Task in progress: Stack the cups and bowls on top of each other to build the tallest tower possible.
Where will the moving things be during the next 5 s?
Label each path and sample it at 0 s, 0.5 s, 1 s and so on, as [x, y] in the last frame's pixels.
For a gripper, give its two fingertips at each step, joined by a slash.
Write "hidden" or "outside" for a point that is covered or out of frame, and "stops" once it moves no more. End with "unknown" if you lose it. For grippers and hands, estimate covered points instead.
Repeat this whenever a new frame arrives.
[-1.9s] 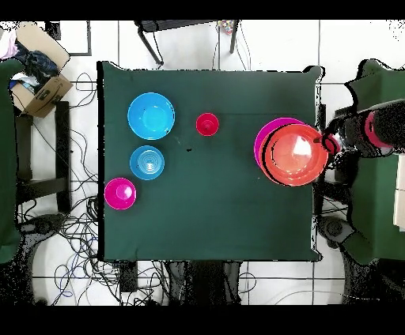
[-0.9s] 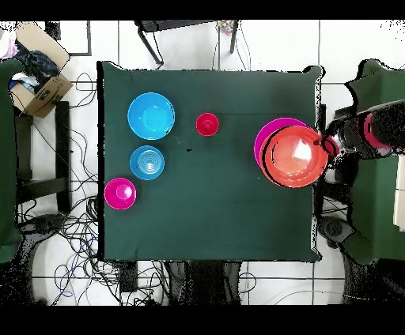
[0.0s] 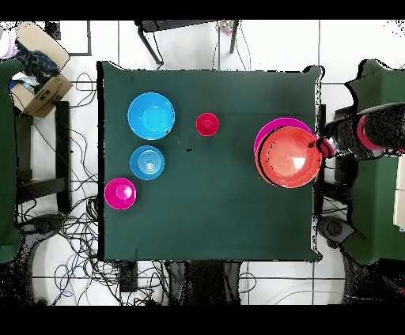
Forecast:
coral orange bowl: [290, 157] [290, 158] [290, 158] [289, 158] [282, 142] [287, 131] [288, 130] [286, 131] [279, 137] [273, 143] [272, 152]
red-orange bowl: hidden hidden hidden hidden [281, 154] [281, 143] [281, 143] [279, 145] [277, 147] stops
orange cup: hidden hidden hidden hidden [273, 161] [268, 145] [268, 144] [267, 144] hidden hidden [272, 135]
gripper: [313, 144]/[313, 144] [313, 144]/[313, 144] [313, 143]/[313, 143] [313, 144]/[313, 143] [308, 147]/[317, 139] [308, 147]/[317, 139] [308, 147]/[317, 139] [307, 149]/[316, 141] [299, 153]/[309, 144] [291, 158]/[300, 149] [289, 169]/[299, 159]

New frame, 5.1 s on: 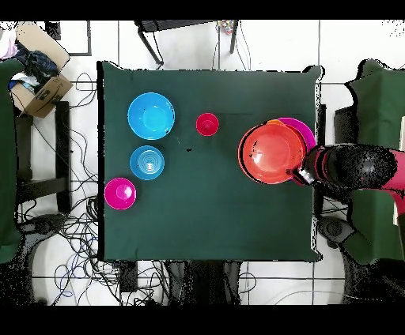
coral orange bowl: [271, 153] [270, 163] [270, 168] [272, 168] [271, 169] [269, 170] [270, 168] [271, 168] [270, 169] [252, 178] [238, 182]
red-orange bowl: [278, 149] [278, 149] [278, 150] [278, 150] [279, 150] [279, 150] [280, 149] [280, 149] [279, 150] [285, 146] [289, 143]
orange cup: [272, 135] [269, 135] [269, 135] [269, 136] [269, 136] [269, 136] [269, 135] [269, 135] [270, 135] [276, 131] [285, 126]
gripper: [290, 170]/[299, 160] [292, 174]/[301, 165] [294, 178]/[303, 169] [295, 178]/[304, 169] [297, 177]/[306, 168] [297, 175]/[306, 166] [300, 172]/[309, 163] [302, 172]/[312, 164] [306, 170]/[317, 161] [310, 165]/[320, 157] [311, 164]/[321, 157]

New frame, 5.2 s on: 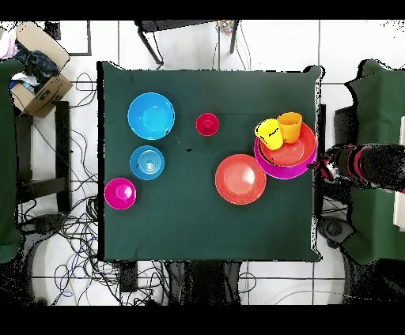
gripper: [313, 164]/[323, 156] [313, 165]/[324, 158] [307, 155]/[317, 147] [274, 128]/[285, 119] [228, 107]/[240, 101] [202, 90]/[216, 85] [223, 92]/[237, 89] [235, 99]/[248, 97] [227, 89]/[241, 87] [198, 72]/[213, 72] [182, 76]/[196, 77]

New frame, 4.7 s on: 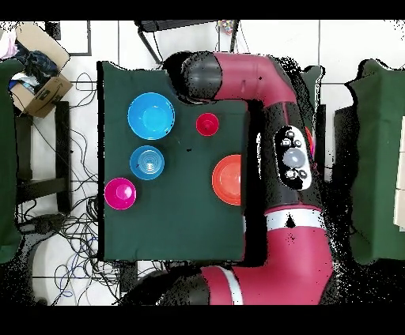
gripper: [190, 72]/[205, 73] [181, 80]/[195, 80] [189, 91]/[203, 91] [188, 96]/[201, 97] [182, 94]/[195, 96] [172, 91]/[185, 94] [165, 95]/[179, 97] [166, 102]/[179, 104] [166, 106]/[179, 108] [166, 109]/[178, 111] [167, 113]/[179, 115]

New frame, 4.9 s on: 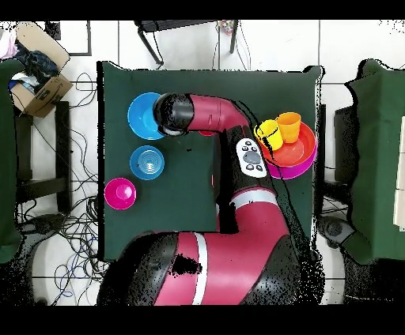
large blue bowl: [151, 116] [151, 116] [155, 117] [156, 118] [154, 119] [153, 120] [153, 120] [148, 120] [150, 115] [164, 102] [179, 95]
gripper: [167, 113]/[179, 115] [171, 115]/[182, 117] [177, 115]/[188, 117] [177, 115]/[188, 117] [173, 114]/[185, 116] [169, 117]/[180, 119] [162, 124]/[173, 126] [166, 122]/[166, 122] [172, 116]/[172, 116] [189, 104]/[189, 104] [207, 94]/[207, 94]

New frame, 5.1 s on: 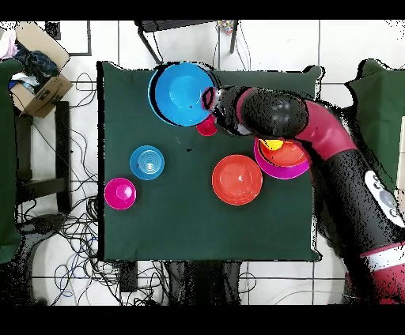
large blue bowl: [182, 94] [218, 109] [249, 133] [247, 130] [251, 130] [269, 132] [285, 129] [293, 125] [291, 126] [288, 127] [288, 129]
gripper: [210, 94]/[210, 94] [244, 99]/[244, 99] [265, 116]/[265, 116] [263, 114]/[263, 114] [267, 113]/[267, 113] [285, 114]/[285, 114] [302, 108]/[302, 108] [309, 105]/[309, 105] [305, 106]/[305, 106] [302, 108]/[302, 108] [302, 109]/[302, 109]

